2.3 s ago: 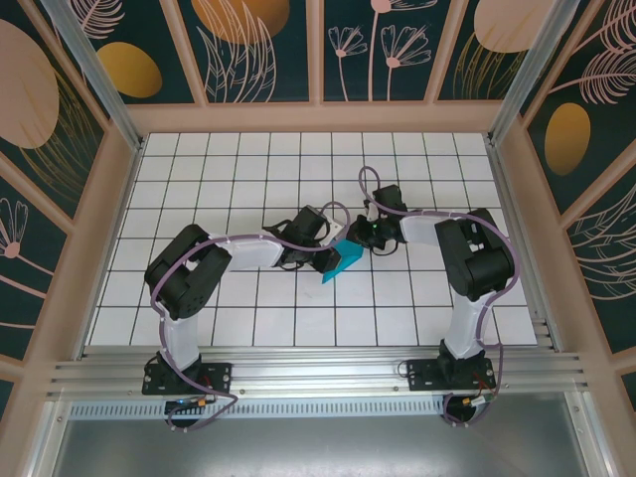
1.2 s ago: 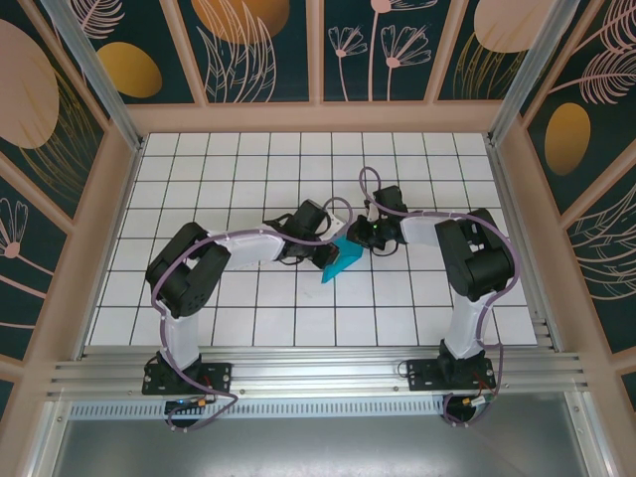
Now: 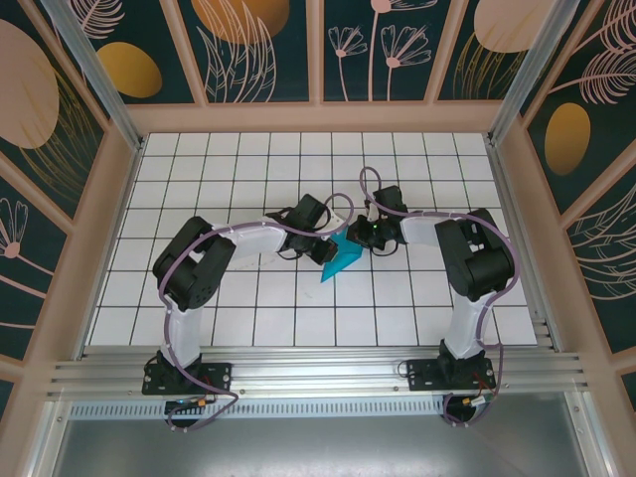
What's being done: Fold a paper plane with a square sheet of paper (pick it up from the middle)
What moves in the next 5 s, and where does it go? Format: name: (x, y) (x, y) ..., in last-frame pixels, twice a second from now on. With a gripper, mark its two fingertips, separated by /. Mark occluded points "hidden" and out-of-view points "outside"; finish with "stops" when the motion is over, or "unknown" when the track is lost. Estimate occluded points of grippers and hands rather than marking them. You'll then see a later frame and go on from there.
robot's right gripper: (348, 238)/(350, 239) (348, 238)/(350, 239) (348, 238)/(350, 239) (356, 235)/(359, 236) (350, 254)/(352, 255) (338, 260)/(339, 261) (336, 261)/(338, 262) (337, 262)/(338, 263) (337, 262)/(339, 263) (343, 255)/(344, 256) (343, 252)/(344, 253)

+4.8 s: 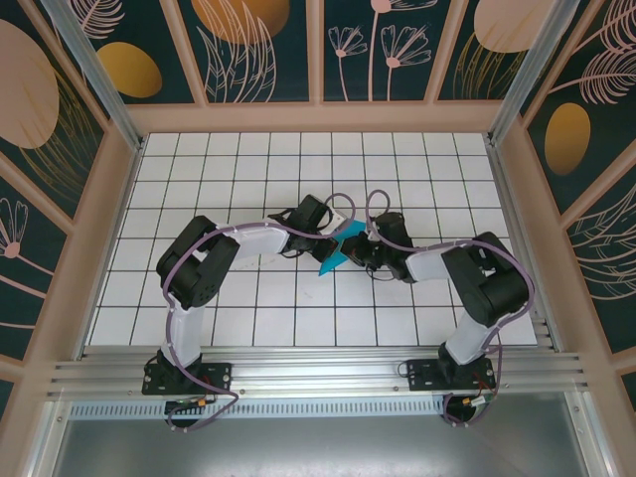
robot's left gripper: (331, 247)/(331, 248) (330, 247)/(331, 247) (330, 246)/(330, 246) (325, 242)/(330, 245) (333, 232)/(337, 233) (339, 260)/(343, 260) (334, 260)/(338, 260) (331, 262)/(334, 263) (326, 264)/(329, 264) (322, 267)/(325, 268) (314, 270)/(318, 271)

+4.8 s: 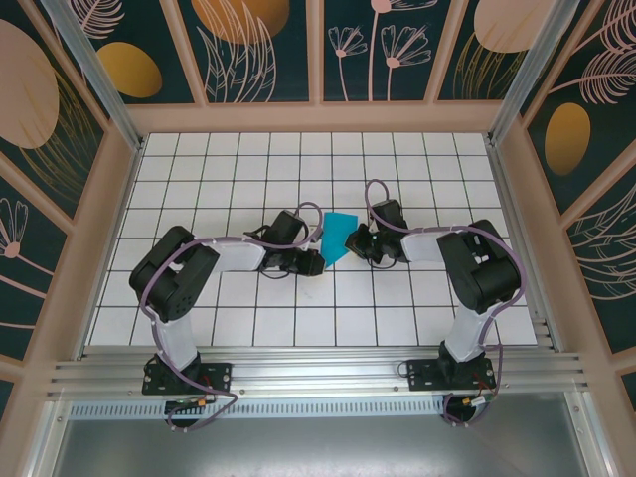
folded blue paper: (338, 237) (338, 237) (338, 237) (338, 236) (338, 237) (338, 237) (337, 237) (337, 236) (336, 236) (334, 235) (325, 246)
robot's left gripper: (319, 268)/(322, 269) (311, 271)/(316, 271) (334, 263)/(338, 261) (325, 268)/(329, 267) (319, 267)/(324, 265) (331, 253)/(336, 250) (326, 254)/(329, 254) (326, 254)/(328, 254) (326, 254)/(326, 254) (324, 254)/(325, 253) (311, 270)/(317, 268)
robot's right gripper: (348, 246)/(349, 247) (347, 246)/(349, 247) (347, 246)/(349, 247) (347, 246)/(349, 247) (347, 246)/(349, 247) (347, 245)/(349, 247) (348, 240)/(350, 242) (337, 249)/(338, 249) (346, 241)/(347, 242) (353, 235)/(355, 237) (330, 230)/(332, 232)

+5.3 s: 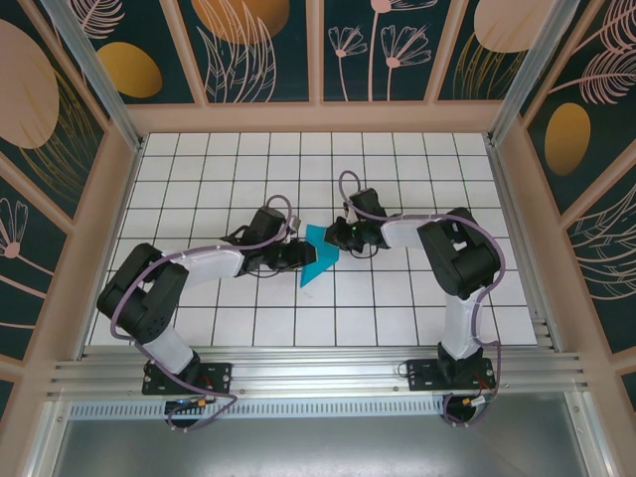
robot's left gripper: (309, 260)/(316, 258) (318, 252)/(323, 250) (318, 258)/(321, 257) (310, 259)/(312, 259) (309, 260)/(311, 259) (309, 259)/(312, 259) (317, 255)/(317, 255) (315, 258)/(316, 258) (319, 269)/(320, 269) stops
robot's right gripper: (326, 240)/(328, 241) (326, 239)/(329, 240) (333, 233)/(335, 234) (322, 252)/(325, 253) (317, 255)/(320, 256) stops

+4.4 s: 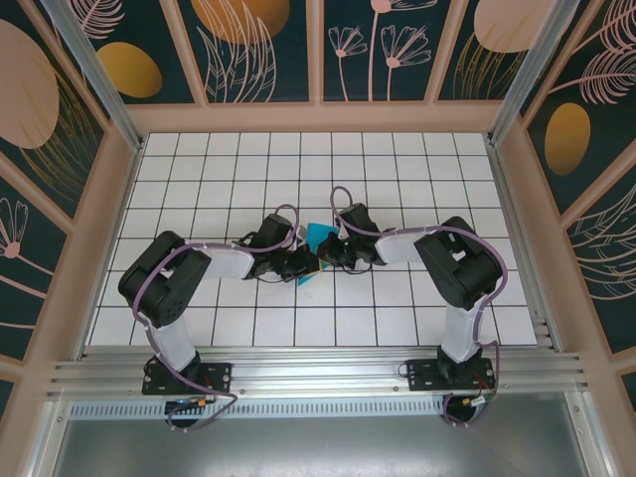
robot's left gripper: (320, 269)/(321, 269) (319, 271)/(319, 271) (314, 274)/(314, 273) (304, 282)/(304, 282) (300, 276)/(300, 276) (311, 257)/(312, 257) (309, 253)/(309, 253) (307, 255)/(308, 255) (307, 255)/(308, 255) (304, 251)/(307, 250) (302, 249)/(305, 249)
robot's right gripper: (318, 256)/(319, 257) (318, 256)/(320, 257) (318, 256)/(320, 257) (318, 256)/(320, 257) (318, 256)/(320, 257) (321, 239)/(327, 242) (333, 250)/(343, 256) (329, 250)/(340, 257) (326, 246)/(335, 253) (329, 250)/(339, 257) (324, 249)/(333, 256)

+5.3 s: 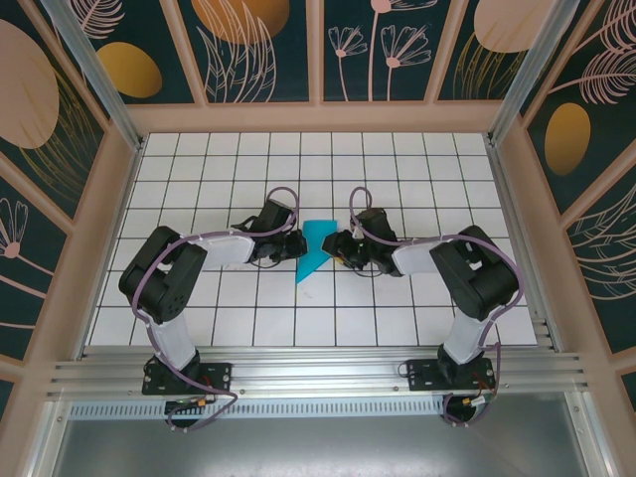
folded blue paper: (317, 248) (316, 248) (316, 248) (328, 250) (340, 250) stops
robot's left gripper: (302, 249)/(304, 248) (302, 251)/(304, 250) (302, 250)/(306, 250) (300, 242)/(310, 242) (316, 263)/(327, 267) (316, 270)/(326, 275) (315, 269)/(324, 273) (314, 268)/(321, 271) (315, 266)/(319, 268) (318, 268)/(319, 268) (321, 267)/(322, 267)
robot's right gripper: (322, 247)/(331, 253) (316, 244)/(323, 247) (316, 247)/(319, 249) (333, 253)/(334, 253) (338, 252)/(339, 253) (337, 251)/(339, 252) (336, 250)/(337, 251) (335, 249)/(336, 251) (335, 250)/(338, 253) (335, 241)/(346, 249) (347, 237)/(358, 245)

